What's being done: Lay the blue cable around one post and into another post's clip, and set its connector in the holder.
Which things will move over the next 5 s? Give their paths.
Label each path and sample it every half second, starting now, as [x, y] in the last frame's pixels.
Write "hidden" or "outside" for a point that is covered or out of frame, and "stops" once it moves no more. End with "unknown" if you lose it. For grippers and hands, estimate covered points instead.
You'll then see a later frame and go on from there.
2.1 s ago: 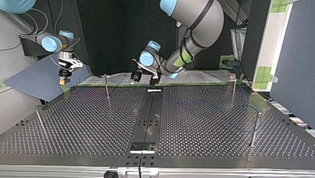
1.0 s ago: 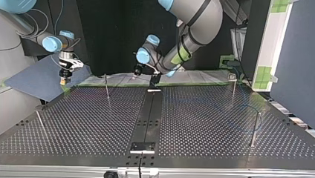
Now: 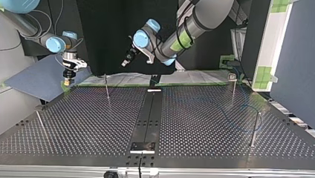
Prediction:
robot's left gripper: [124, 63] [119, 63] [126, 62] [134, 63] [139, 65] [135, 66] [131, 65] stops

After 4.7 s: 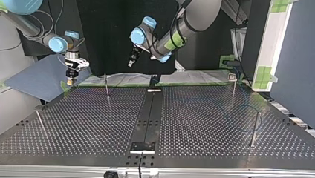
robot's left gripper: [131, 63] [131, 63] [131, 64] [131, 64] [130, 61] [128, 60] [135, 57] [141, 57] [147, 57] [158, 62] [169, 60]

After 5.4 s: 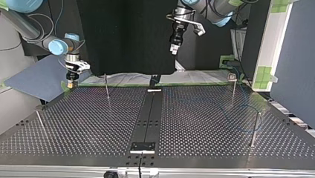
blue cable: [192, 99] [192, 99] [191, 100] [187, 101] [183, 100] [182, 100] [181, 99] [181, 99] [178, 98] [174, 96] [173, 96]
robot's left gripper: [173, 52] [179, 40] [182, 34] [183, 35] stops
robot's right gripper: [73, 84] [75, 90] [75, 95] [63, 92] [52, 92] [53, 93] [51, 92] [52, 94] [46, 94] [33, 94] [32, 96]

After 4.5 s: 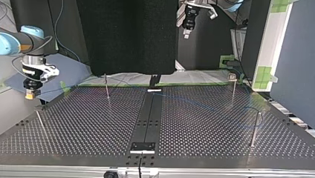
robot's right gripper: [33, 94] [32, 96] [33, 99] [39, 101] [41, 102] [41, 102] [42, 103] [39, 103] [41, 104] [41, 105] [41, 106]

